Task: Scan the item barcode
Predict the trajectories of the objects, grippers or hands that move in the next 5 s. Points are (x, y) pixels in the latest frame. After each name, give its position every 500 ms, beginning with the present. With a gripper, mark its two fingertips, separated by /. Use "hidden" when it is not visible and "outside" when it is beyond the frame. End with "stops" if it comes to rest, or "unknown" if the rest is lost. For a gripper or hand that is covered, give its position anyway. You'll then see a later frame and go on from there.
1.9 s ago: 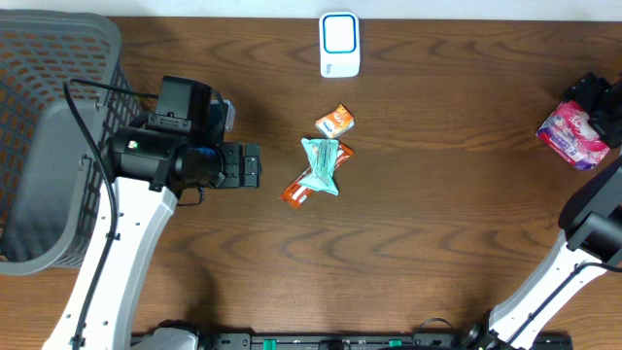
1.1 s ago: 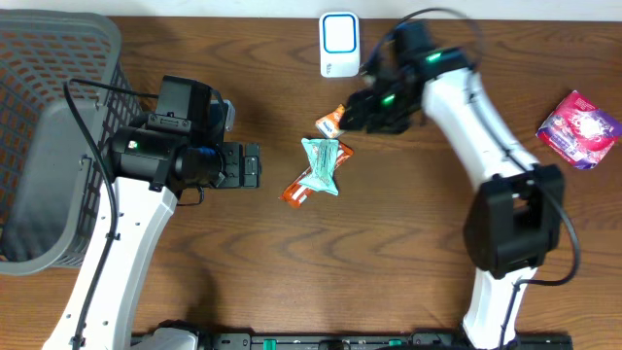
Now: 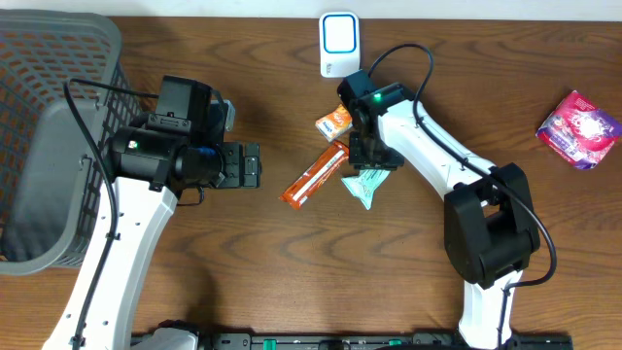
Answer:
mint green packet: (369, 178) (367, 162) (364, 146) (372, 139) (405, 155) (411, 160) (417, 166) (413, 162) (407, 157) (403, 155) (412, 155)
right gripper: (363, 166)/(375, 167) (362, 156)/(371, 158) (361, 145)/(366, 149) (373, 138)/(380, 146) (420, 140)/(440, 159) (420, 140)/(437, 151) (421, 139)/(434, 143) (416, 139)/(434, 144) (411, 138)/(435, 147) (406, 142)/(424, 150) (411, 144)/(417, 150)

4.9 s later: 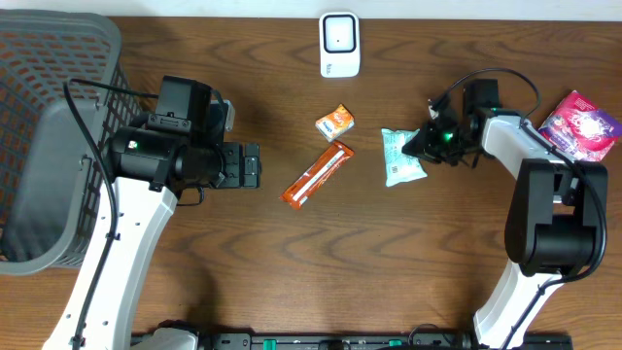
mint green packet: (401, 157) (440, 150) (440, 150) (439, 149) (437, 149) (456, 154) (460, 165) (463, 174) stops
right gripper: (402, 148)/(406, 153) (433, 133)/(446, 141) (433, 120)/(466, 130) (436, 137)/(458, 149) (434, 147)/(439, 151) (444, 147)/(456, 153) (408, 151)/(422, 162) (393, 150)/(414, 167) (457, 130)/(506, 154) (476, 126)/(529, 151) (459, 144)/(503, 164)

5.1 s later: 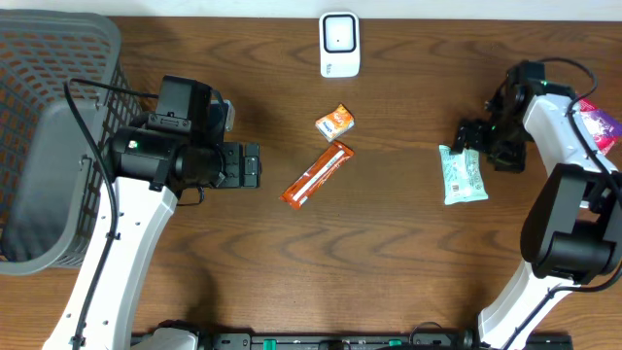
mint green packet: (463, 174) (447, 170) (412, 168) (411, 166) (418, 166) (424, 164) (427, 164) (420, 165) (405, 167) (391, 168) (400, 175)
right gripper: (454, 149)/(496, 167) (427, 157)/(465, 173) (393, 151)/(431, 166) (403, 156)/(410, 161) (397, 157)/(406, 166) (372, 156)/(387, 172) (401, 130)/(426, 140) (418, 150)/(438, 160) (403, 153)/(408, 158) (394, 158)/(398, 162) (405, 163)/(412, 170)

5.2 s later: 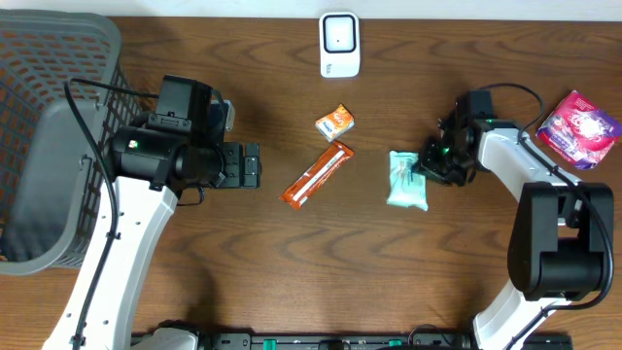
mint green packet: (407, 180) (404, 181) (401, 181) (397, 182) (394, 183) (373, 122) (352, 60) (344, 32) (346, 25) (347, 25) (344, 19)
right gripper: (413, 166)/(422, 174) (401, 169)/(433, 182) (397, 172)/(420, 183) (392, 175)/(406, 184) (387, 178)/(393, 185) (369, 121)/(372, 128) (350, 64)/(352, 72) (344, 37)/(344, 46) (346, 31)/(344, 40) (347, 33)/(345, 42) (349, 25)/(346, 35)

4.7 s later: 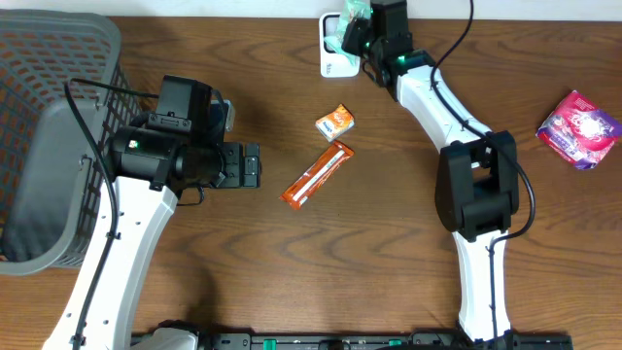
mint green packet: (348, 26) (341, 14) (343, 39) (346, 30) (349, 20) (344, 17) (443, 61) (542, 105) (533, 100) (525, 96) (525, 96)
right gripper: (348, 34)/(345, 44) (349, 19)/(346, 29) (343, 46)/(340, 56) (346, 38)/(343, 49) (348, 31)/(345, 41) (345, 27)/(342, 37) (447, 51)/(464, 68) (548, 74)/(586, 99) (431, 99)/(472, 116) (330, 119)/(373, 130) (305, 120)/(343, 135)

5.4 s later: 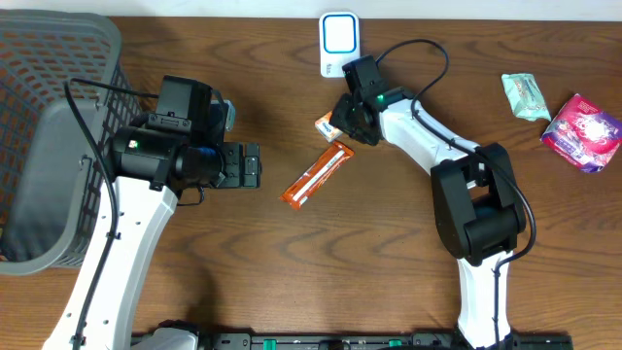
small orange packet: (333, 122) (336, 118) (347, 92) (353, 63) (349, 58) (376, 36) hidden hidden (547, 110) stops
right gripper: (332, 120)/(356, 137) (339, 114)/(346, 124) (350, 87)/(354, 94) (356, 58)/(356, 63) (352, 55)/(354, 61) (369, 33)/(368, 41) (344, 25)/(353, 26) (423, 32)/(440, 35) (505, 95)/(538, 102) (413, 124)/(438, 135) (322, 153)/(339, 168)

